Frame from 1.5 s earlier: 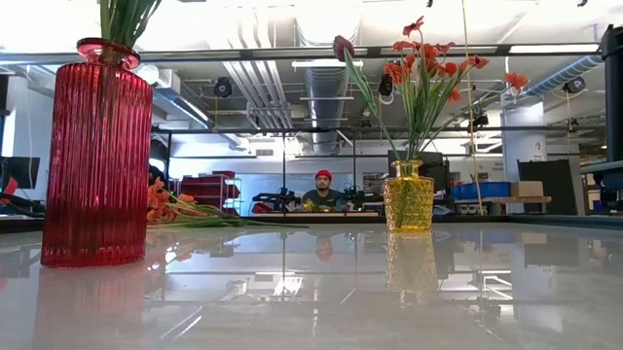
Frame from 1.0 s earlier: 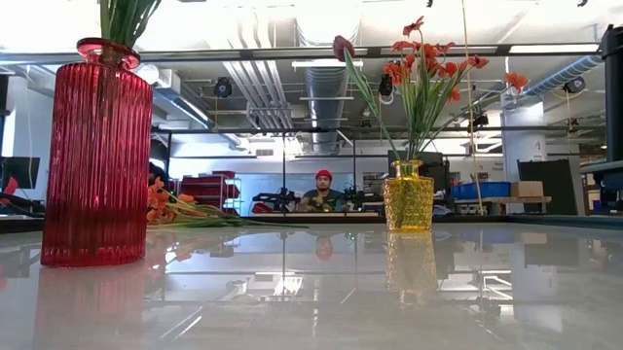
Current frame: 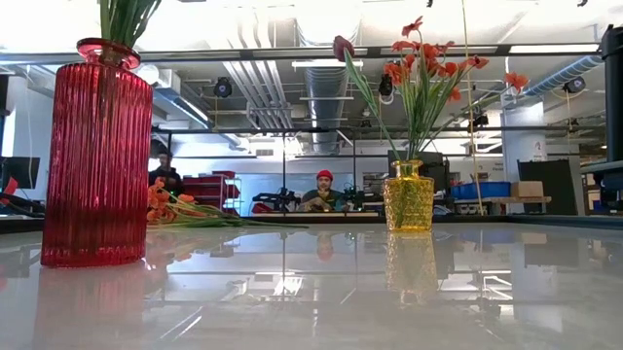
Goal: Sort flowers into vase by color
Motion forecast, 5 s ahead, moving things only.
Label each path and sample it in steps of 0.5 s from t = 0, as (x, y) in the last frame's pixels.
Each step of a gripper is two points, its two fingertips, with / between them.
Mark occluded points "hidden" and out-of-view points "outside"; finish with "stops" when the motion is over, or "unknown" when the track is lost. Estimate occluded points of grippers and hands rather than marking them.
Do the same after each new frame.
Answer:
red ribbed glass vase: (99, 157) (99, 157) (99, 157) (99, 157) (99, 157) (99, 157) (99, 157) (99, 157) (104, 157) (129, 162) (138, 163)
white flower bunch: hidden hidden hidden (399, 10) (342, 18) (313, 19) (318, 15) (321, 13) (324, 12) (315, 16) (301, 19)
robot's left gripper: outside outside outside outside outside (42, 17)/outside (51, 36)/outside (76, 86)/(20, 42) (98, 135)/(80, 112) (116, 152)/(114, 134) (112, 164)/(106, 147)

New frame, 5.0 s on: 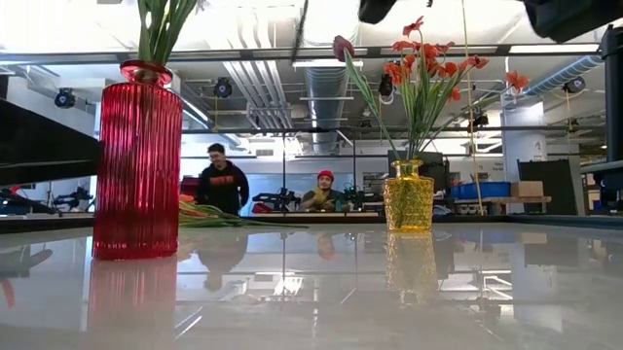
white flower bunch: (301, 19) (264, 38) (239, 53) (235, 55) (233, 55) (224, 58) (200, 62) (199, 59) (194, 40) (188, 21) (174, 24)
robot's left gripper: (112, 164)/(106, 147) (103, 170)/(90, 157) (110, 175)/(101, 160) (118, 162)/(112, 150) (138, 146)/(142, 138) (155, 146)/(167, 141) (164, 148)/(181, 144) (168, 149)/(187, 144) (171, 151)/(182, 147) (169, 157)/(181, 152) (169, 158)/(180, 154)
robot's right gripper: outside outside (230, 10)/(231, 11) (226, 6)/(227, 7) (226, 7)/(227, 8) (222, 11)/(222, 13) (189, 9)/(190, 10) (191, 13)/(192, 14) (203, 4)/(203, 5) outside outside

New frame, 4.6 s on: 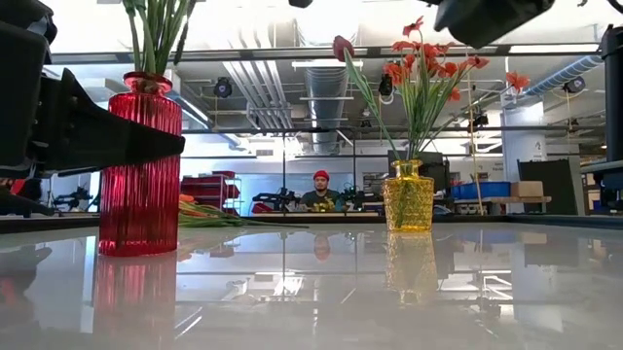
red ribbed glass vase: (141, 167) (141, 167) (142, 167) (142, 167) (142, 167) (142, 167) (141, 167) (141, 167) (138, 167) (132, 166) (125, 166)
white flower bunch: (187, 17) (173, 24) (164, 29) (157, 40) (153, 50) (153, 52) (154, 52) (153, 53) (149, 54) (145, 53) (138, 52)
robot's left gripper: (169, 157)/(180, 152) (169, 159)/(180, 154) (169, 159)/(180, 156) (167, 162)/(177, 159) (167, 162)/(177, 160) (166, 163)/(176, 160) (165, 163)/(175, 160) (165, 163)/(175, 160) (164, 165)/(175, 162) (162, 169)/(173, 165) (159, 165)/(169, 155)
robot's right gripper: outside outside outside outside outside/(152, 1) outside/(162, 8) outside outside (159, 9)/(159, 10) (156, 10)/(169, 24) (160, 27)/(182, 50)

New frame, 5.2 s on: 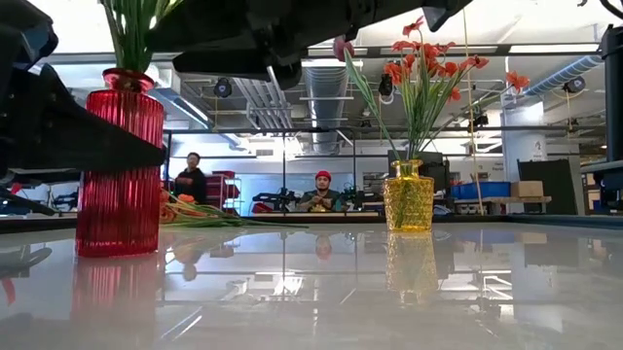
robot's left gripper: (158, 165)/(170, 154) (151, 181)/(157, 173) (120, 184)/(105, 179) outside outside outside outside (199, 69)/(202, 55) (216, 130)/(210, 123) (214, 154)/(205, 147) (217, 170)/(205, 166)
robot's right gripper: (162, 30)/(183, 53) (193, 20)/(209, 43) (224, 45)/(235, 65) outside/(281, 19) outside/(283, 2) outside/(294, 15) outside/(364, 0) outside outside outside/(369, 2) (390, 10)/(377, 26)

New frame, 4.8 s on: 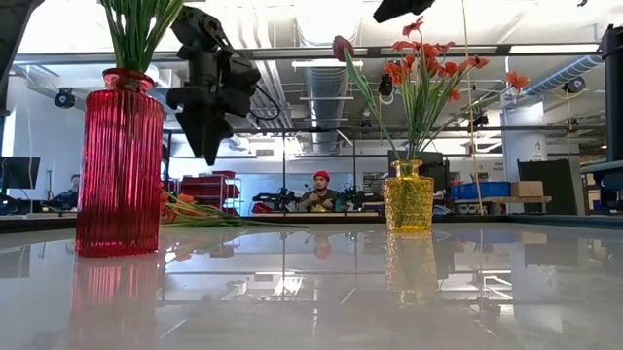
orange flower bunch: (206, 212) (206, 212) (206, 212) (206, 212) (206, 212) (206, 212) (206, 213) (206, 200) (206, 169) (206, 130) (208, 83)
robot's left gripper: (212, 165)/(201, 157) (230, 172)/(217, 170) (234, 189)/(221, 190) (239, 198)/(226, 202) (244, 199)/(231, 205) (233, 224)/(217, 228) (224, 229)/(215, 231) (216, 216)/(216, 216) (216, 177)/(216, 177) (220, 139)/(220, 139) (228, 78)/(228, 78)
robot's right gripper: outside/(378, 16) (387, 12)/(374, 29) (382, 10)/(370, 28) outside/(362, 19) outside/(362, 19) (372, 1)/(363, 22) (372, 2)/(364, 23) (376, 16)/(367, 34) (372, 13)/(363, 32) (371, 12)/(362, 31) (366, 5)/(357, 24)

